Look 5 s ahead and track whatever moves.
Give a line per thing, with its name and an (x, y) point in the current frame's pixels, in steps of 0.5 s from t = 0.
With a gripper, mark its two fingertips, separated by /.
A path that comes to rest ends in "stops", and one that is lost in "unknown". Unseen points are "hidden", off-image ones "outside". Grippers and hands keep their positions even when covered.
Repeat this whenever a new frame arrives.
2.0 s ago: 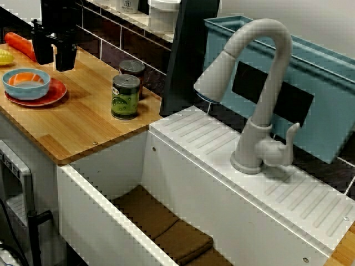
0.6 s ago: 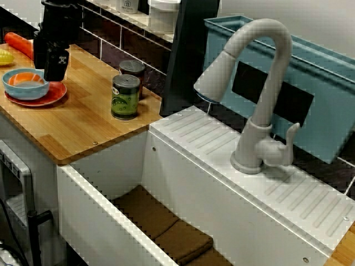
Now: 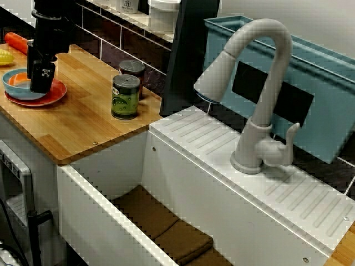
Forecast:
light blue bowl: (27, 84) (27, 84) (27, 84) (29, 84) (33, 85) (36, 85) (38, 82) (39, 78) (40, 74) (37, 67) (31, 60)
toy salmon sushi: (27, 81) (27, 81) (27, 81) (28, 81) (31, 81) (34, 81) (36, 78) (37, 73) (38, 69) (35, 63) (30, 55)
red plate: (35, 92) (35, 92) (35, 92) (36, 91) (36, 90) (37, 89) (37, 87) (38, 84) (40, 81) (37, 77) (33, 71)
black robot gripper: (34, 78)/(40, 91) (31, 82)/(38, 95) (29, 82)/(37, 96) (32, 86)/(40, 97) (40, 92)/(46, 99) (47, 97)/(51, 102) (49, 94)/(53, 98) (49, 89)/(53, 92) (50, 84)/(54, 86) (46, 76)/(50, 79) (41, 67)/(44, 69)

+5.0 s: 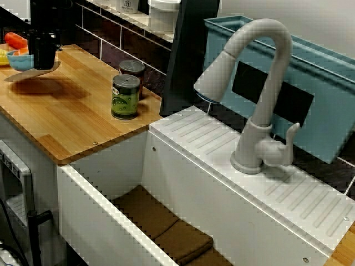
light blue bowl: (31, 60) (27, 54) (27, 53) (30, 56) (34, 63) (37, 70) (36, 64) (34, 55) (34, 58) (34, 63) (35, 68)
toy salmon sushi: (30, 55) (26, 49) (26, 48) (29, 51) (32, 58) (36, 64) (35, 59) (33, 50) (33, 53) (33, 59) (34, 65)
red plate: (33, 71) (29, 65) (29, 64) (33, 67) (37, 76) (41, 82) (40, 76) (37, 67) (35, 66) (34, 68) (34, 72)
black robot gripper: (41, 67)/(44, 69) (37, 61)/(41, 63) (37, 60)/(41, 63) (40, 63)/(44, 66) (43, 72)/(47, 74) (46, 81)/(50, 83) (45, 74)/(49, 77) (43, 64)/(47, 66) (43, 65)/(47, 68) (43, 70)/(47, 72) (38, 67)/(49, 75)

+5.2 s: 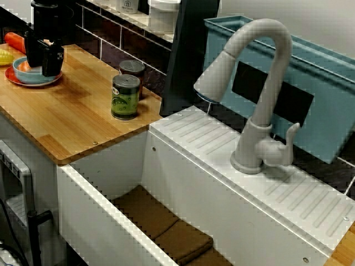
light blue bowl: (35, 70) (33, 70) (32, 72) (32, 74) (31, 73) (30, 73) (29, 73) (28, 73) (29, 73) (30, 71) (30, 67)
black robot gripper: (35, 66)/(50, 76) (33, 71)/(49, 83) (35, 76)/(47, 87) (39, 78)/(45, 83) (38, 77)/(45, 81) (33, 75)/(47, 83) (32, 75)/(48, 85) (32, 75)/(48, 86) (36, 79)/(45, 86) (38, 78)/(42, 81) (38, 70)/(42, 73)

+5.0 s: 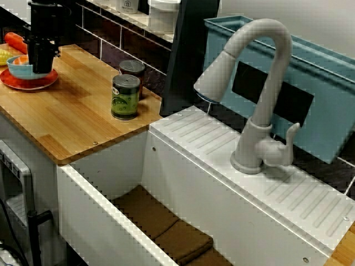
light blue bowl: (30, 67) (34, 62) (37, 71) (41, 93) (41, 104) stops
toy salmon sushi: (29, 63) (33, 58) (35, 66) (39, 89) (38, 100) stops
black robot gripper: (38, 70)/(42, 73) (42, 65)/(46, 68) (44, 75)/(48, 78) (47, 101)/(51, 103) (46, 114)/(50, 117) (44, 100)/(55, 108) (36, 88)/(52, 98) (21, 77)/(36, 87) (11, 77)/(26, 86) (6, 77)/(21, 86) (7, 81)/(18, 87)

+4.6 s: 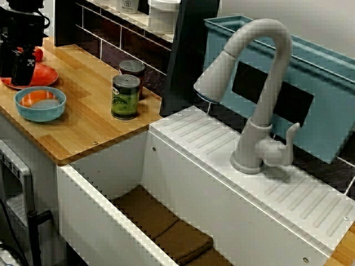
light blue bowl: (41, 104) (41, 104) (41, 104) (43, 106) (56, 113) (70, 122) (82, 129) (97, 145) (117, 168) (134, 187) (135, 189)
toy salmon sushi: (39, 100) (39, 100) (39, 100) (42, 101) (55, 109) (70, 117) (83, 125) (106, 155) (140, 202) (166, 237) (159, 228)
black robot gripper: (6, 76)/(20, 85) (7, 82)/(17, 88) (9, 87)/(15, 90) (11, 98)/(15, 101) (24, 107)/(29, 110) (45, 113)/(51, 115) (65, 116)/(71, 118) (71, 120)/(77, 121) (75, 124)/(81, 125) (77, 126)/(83, 127) (70, 120)/(76, 121)

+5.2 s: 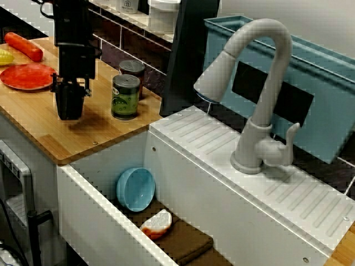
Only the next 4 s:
black robot gripper: (67, 118)/(73, 119) (49, 97)/(57, 97) (32, 92)/(39, 91) (19, 89)/(35, 90) (13, 86)/(31, 89) (14, 85)/(31, 89) (19, 84)/(37, 89) (22, 86)/(39, 92) (24, 88)/(41, 95)

